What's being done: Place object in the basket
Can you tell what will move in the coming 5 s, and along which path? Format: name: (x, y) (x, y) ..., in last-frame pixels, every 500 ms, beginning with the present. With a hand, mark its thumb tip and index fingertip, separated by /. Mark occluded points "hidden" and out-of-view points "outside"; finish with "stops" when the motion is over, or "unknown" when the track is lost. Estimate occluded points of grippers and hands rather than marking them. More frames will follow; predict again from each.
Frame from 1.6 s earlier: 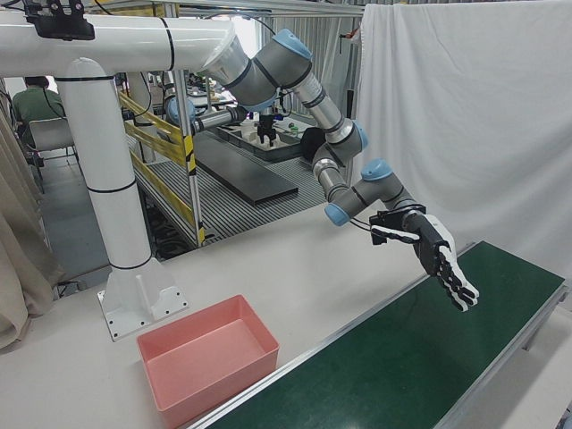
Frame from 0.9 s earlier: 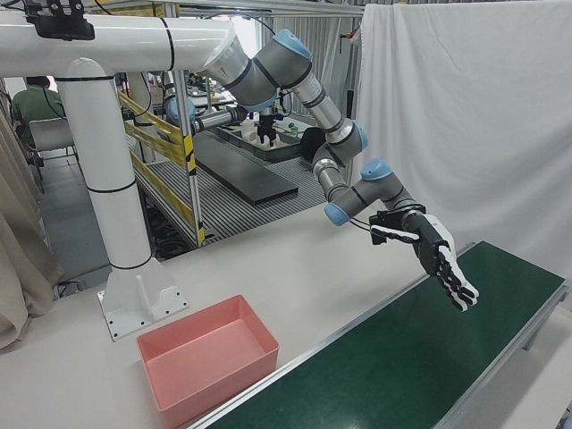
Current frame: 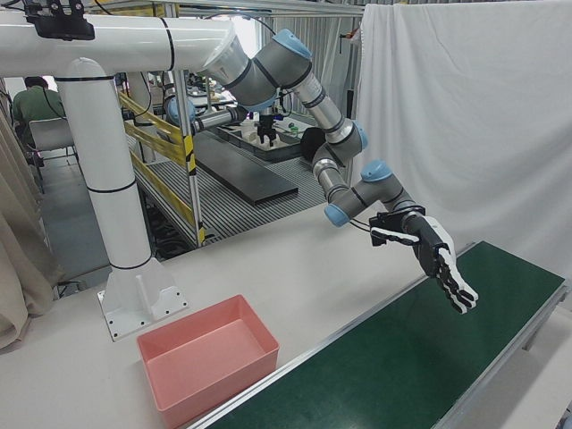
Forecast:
clear water bottle with red cap: hidden hidden hidden hidden hidden (235, 427) (248, 427) (265, 427) (282, 425) (298, 414) (314, 403)
five-fingered robot hand: (373, 231)/(476, 298) (373, 229)/(477, 296) (373, 228)/(478, 294) (372, 228)/(477, 295) (366, 233)/(468, 303) (359, 238)/(460, 311) (351, 247)/(453, 322) (342, 256)/(448, 335) (335, 270)/(443, 352) (331, 293)/(440, 383) (326, 302)/(434, 398)

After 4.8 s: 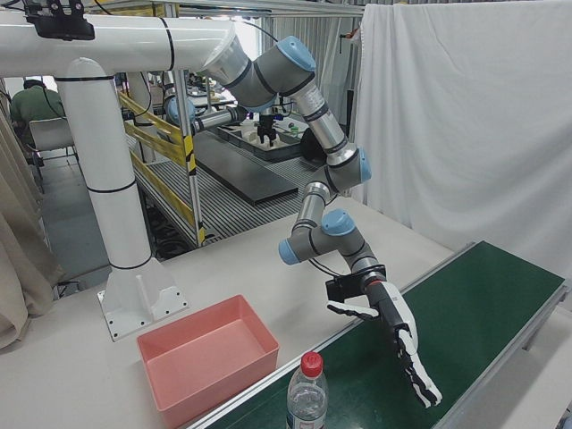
clear water bottle with red cap: (307, 408) (320, 398) (334, 387) (345, 379) (353, 372) (350, 354) (338, 324) (279, 316) (240, 319) (236, 326) (232, 333)
five-fingered robot hand: (329, 305)/(439, 399) (323, 299)/(430, 398) (317, 293)/(420, 397) (314, 294)/(416, 403) (314, 300)/(418, 416) (313, 304)/(393, 390) (311, 306)/(343, 325) (255, 304)/(268, 311) (215, 290)/(219, 312) (210, 265)/(204, 313) (206, 240)/(189, 313)

